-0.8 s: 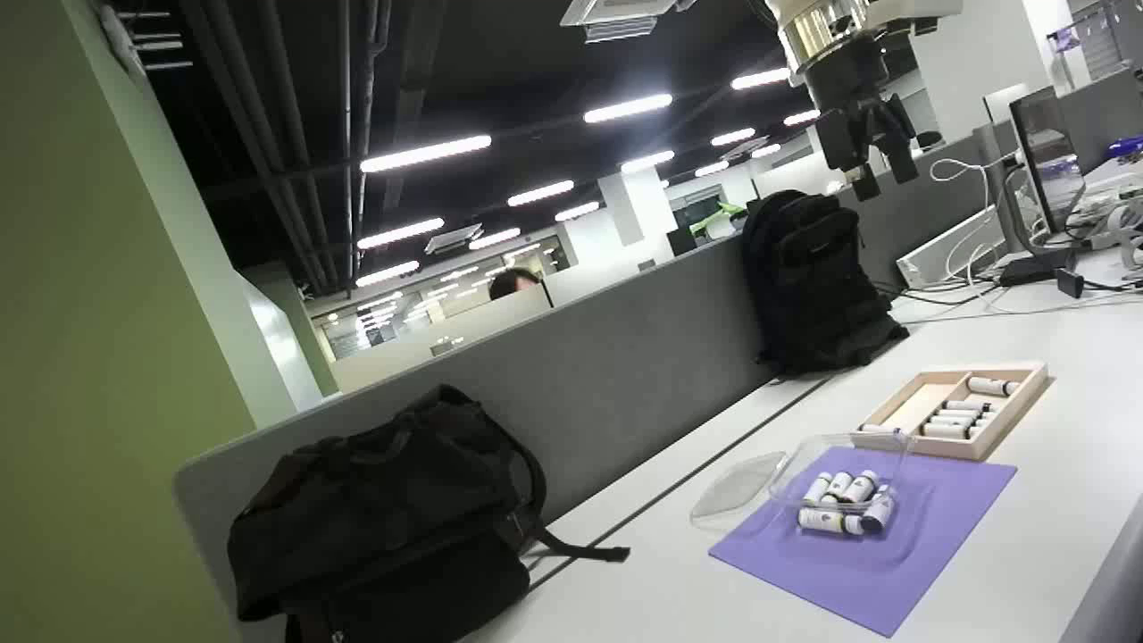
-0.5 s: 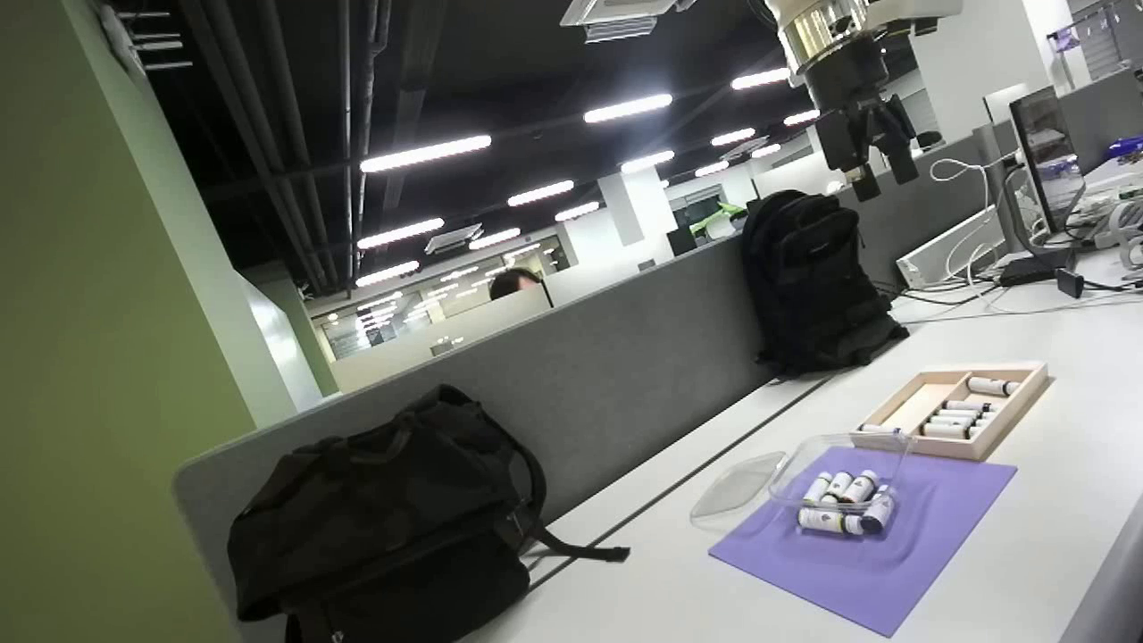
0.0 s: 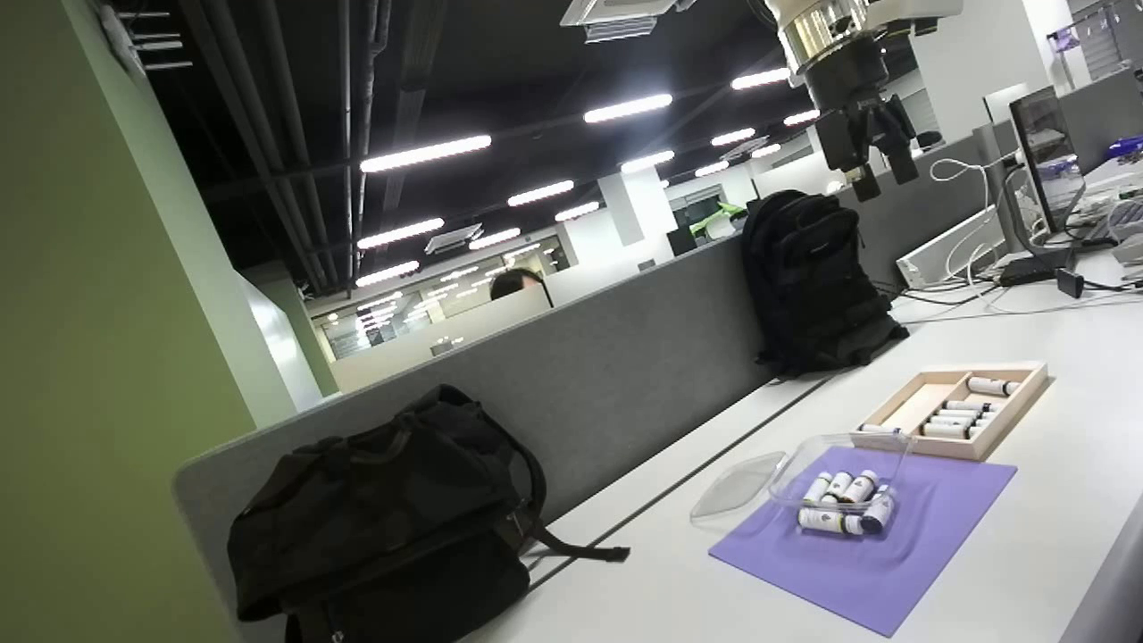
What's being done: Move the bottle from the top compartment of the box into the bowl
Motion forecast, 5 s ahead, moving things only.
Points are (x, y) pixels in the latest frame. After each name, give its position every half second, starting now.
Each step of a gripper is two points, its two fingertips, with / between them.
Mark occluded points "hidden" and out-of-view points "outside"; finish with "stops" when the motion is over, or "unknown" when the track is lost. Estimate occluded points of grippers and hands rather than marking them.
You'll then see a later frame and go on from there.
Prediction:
gripper: (906, 182)/(871, 198) (906, 183)/(871, 198) (902, 217)/(869, 235) (933, 248)/(898, 269) (917, 259)/(882, 279) (924, 315)/(890, 337) (891, 356)/(858, 377) (893, 358)/(859, 379) (910, 391)/(877, 413) (903, 411)/(871, 433) (895, 424)/(873, 440)

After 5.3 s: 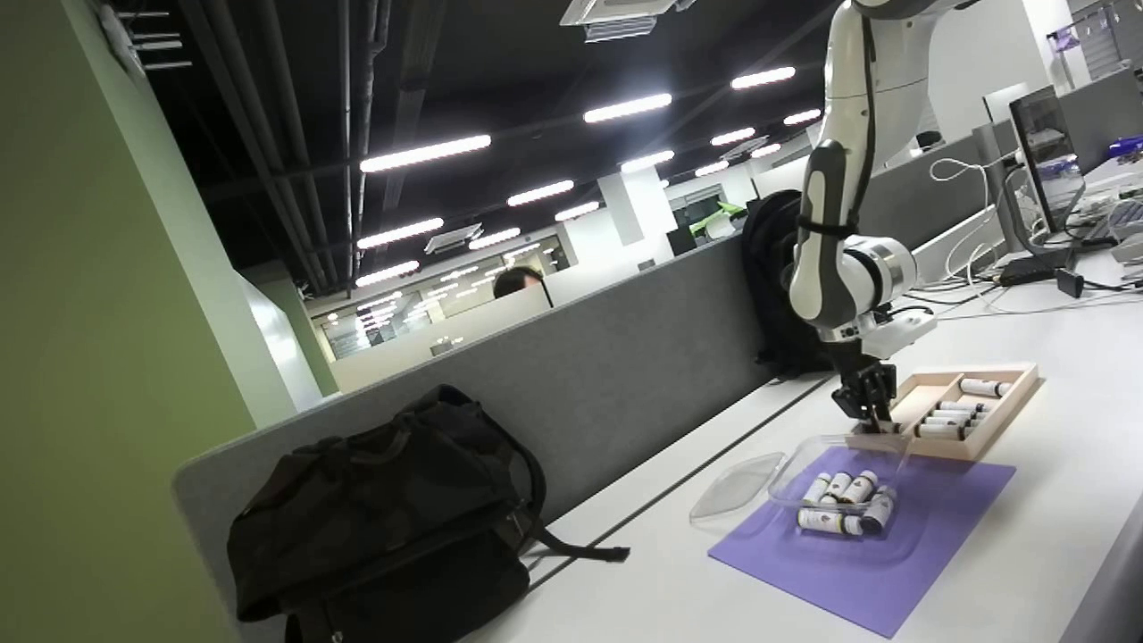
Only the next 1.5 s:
small white bottle with dark cap: (877, 430) (854, 394) (820, 414) (832, 489)
gripper: (888, 424)/(873, 434) (851, 389)/(839, 397) (812, 411)/(800, 417) (826, 426)/(804, 437)

